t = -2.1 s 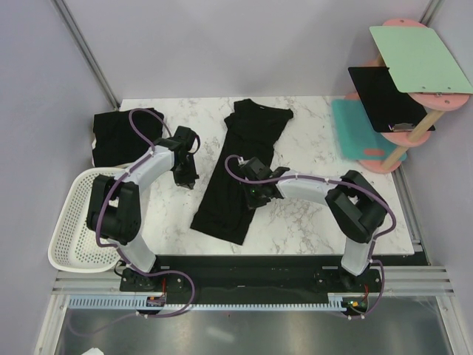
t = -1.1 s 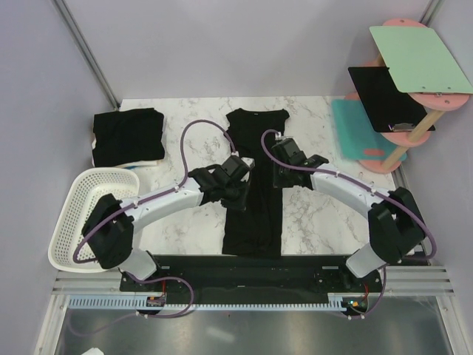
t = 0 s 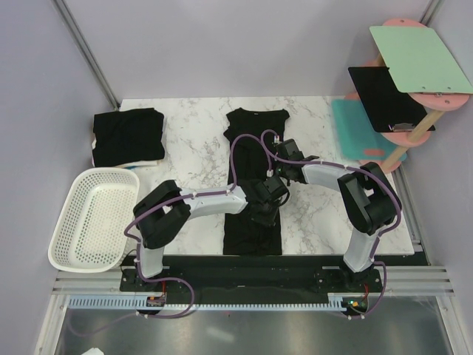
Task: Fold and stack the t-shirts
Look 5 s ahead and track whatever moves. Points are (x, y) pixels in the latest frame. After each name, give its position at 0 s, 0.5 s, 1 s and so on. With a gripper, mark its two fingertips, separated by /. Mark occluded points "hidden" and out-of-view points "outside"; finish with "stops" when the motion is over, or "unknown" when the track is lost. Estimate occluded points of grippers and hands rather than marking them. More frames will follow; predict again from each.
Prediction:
robot's left gripper: (270, 224)/(270, 224) (254, 222)/(254, 222) (263, 220)/(263, 220) (263, 231)/(263, 231) (247, 234)/(247, 234) (235, 232)/(235, 232) (227, 223)/(227, 223) (226, 227)/(226, 227) (226, 226)/(226, 226) (225, 218)/(241, 219) (233, 232)/(246, 234)
robot's right gripper: (265, 187)/(265, 187) (265, 187)/(265, 187) (263, 186)/(263, 186) (262, 185)/(262, 185) (262, 185)/(262, 185) (270, 191)/(270, 191) (267, 196)/(267, 196) (256, 198)/(256, 198) (245, 204)/(245, 204) (244, 195)/(244, 195) (256, 178)/(256, 178)

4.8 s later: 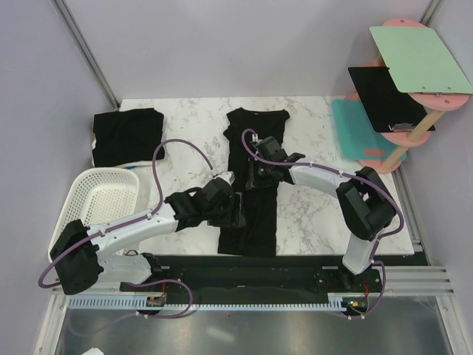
black t-shirt: (253, 181) (253, 181) (253, 181) (253, 181) (253, 181) (253, 181) (253, 181) (253, 181) (254, 170) (254, 158) (254, 156)
robot's left gripper: (228, 221)/(245, 222) (241, 238)/(245, 238) (248, 237)/(248, 237) (234, 248)/(245, 247) (216, 230)/(238, 228) (210, 243)/(226, 240) (218, 244)/(227, 242) (223, 245)/(223, 245) (232, 224)/(232, 224) (236, 193)/(236, 193) (233, 177)/(233, 177)
robot's right gripper: (247, 187)/(247, 187) (259, 178)/(259, 178) (259, 178)/(259, 178) (259, 178)/(259, 178) (268, 175)/(281, 177) (276, 231)/(290, 235) (270, 253)/(282, 258) (269, 252)/(269, 252) (265, 221)/(265, 221) (270, 192)/(270, 192) (275, 174)/(275, 174)

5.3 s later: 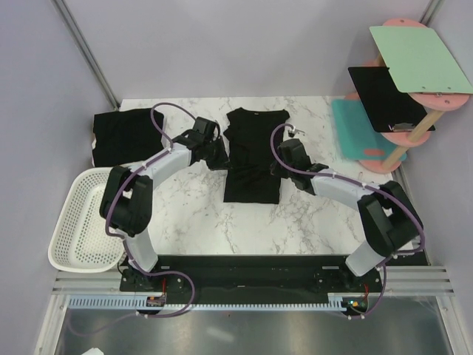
black t-shirt: (254, 155) (254, 155) (254, 155) (254, 155) (252, 167) (252, 171) (253, 157) stops
robot's left gripper: (232, 167)/(232, 167) (215, 169)/(234, 161) (210, 198)/(227, 190) (224, 193)/(229, 190) (225, 206)/(225, 206) (224, 211)/(224, 211) (237, 155)/(237, 155) (233, 136)/(233, 136) (218, 133)/(235, 123) (226, 141)/(226, 141) (237, 155)/(237, 155)
robot's right gripper: (272, 167)/(272, 167) (270, 157)/(291, 164) (275, 191)/(293, 199) (263, 190)/(268, 194) (268, 205)/(268, 205) (270, 212)/(270, 212) (271, 169)/(271, 169) (268, 144)/(268, 144) (270, 119)/(285, 129) (263, 128)/(263, 128) (259, 137)/(259, 137)

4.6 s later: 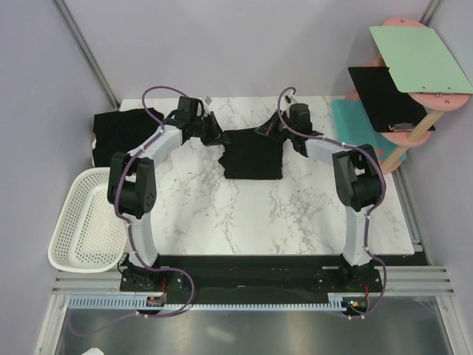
robot's left gripper: (230, 142)/(230, 142) (237, 156)/(237, 156) (225, 138)/(232, 135) (218, 141)/(229, 134) (221, 136)/(229, 131) (227, 140)/(232, 137) (229, 138)/(231, 137) (230, 138)/(231, 138) (233, 136)/(234, 135) (223, 144)/(235, 137) (182, 120)/(203, 117)
robot's right gripper: (257, 131)/(257, 131) (261, 138)/(261, 138) (265, 120)/(271, 124) (267, 127)/(275, 133) (267, 131)/(275, 137) (270, 134)/(278, 139) (272, 132)/(279, 138) (269, 134)/(269, 134) (280, 129)/(280, 129) (286, 139)/(286, 140) (286, 127)/(303, 136)

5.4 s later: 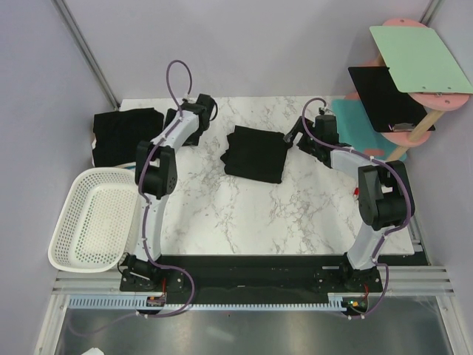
black t-shirt: (256, 154) (256, 154) (256, 154) (256, 154) (256, 154) (256, 154) (256, 154) (257, 155) (262, 155) (266, 155) (270, 155)
stack of folded t-shirts: (129, 138) (129, 138) (128, 138) (130, 137) (169, 134) (180, 133) stops
robot's left gripper: (161, 139)/(180, 144) (148, 153)/(165, 162) (146, 154)/(157, 159) (151, 159)/(151, 159) (198, 151)/(198, 151) (194, 151)/(214, 154) (201, 140)/(225, 140) (225, 145)/(247, 143) (225, 158)/(245, 154) (244, 157)/(261, 152) (265, 163)/(265, 163)
robot's right gripper: (285, 138)/(303, 146) (283, 140)/(301, 149) (282, 146)/(299, 154) (283, 147)/(299, 155) (282, 150)/(299, 159) (282, 150)/(298, 158) (273, 148)/(273, 148) (267, 165)/(267, 165) (277, 163)/(277, 163) (277, 163)/(277, 163) (278, 165)/(280, 166)

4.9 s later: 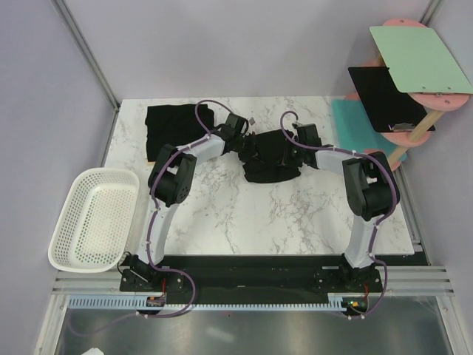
black t-shirt: (271, 156) (268, 152) (239, 131) (206, 110) (177, 111) (169, 116) (175, 121) stops
robot's left gripper: (265, 163)/(265, 163) (262, 156)/(262, 156) (241, 140)/(241, 139) (202, 111)/(202, 111) (166, 112)/(166, 112) (162, 117)/(163, 117) (167, 126)/(168, 126) (166, 129)/(167, 129) stops
robot's right gripper: (278, 164)/(278, 164) (281, 147)/(301, 150) (284, 157)/(304, 161) (281, 170)/(300, 175) (279, 173)/(298, 178) (278, 172)/(296, 177) (257, 168)/(276, 171) (208, 125)/(223, 126) (191, 129)/(203, 131) (193, 131)/(205, 133) (197, 131)/(198, 131)

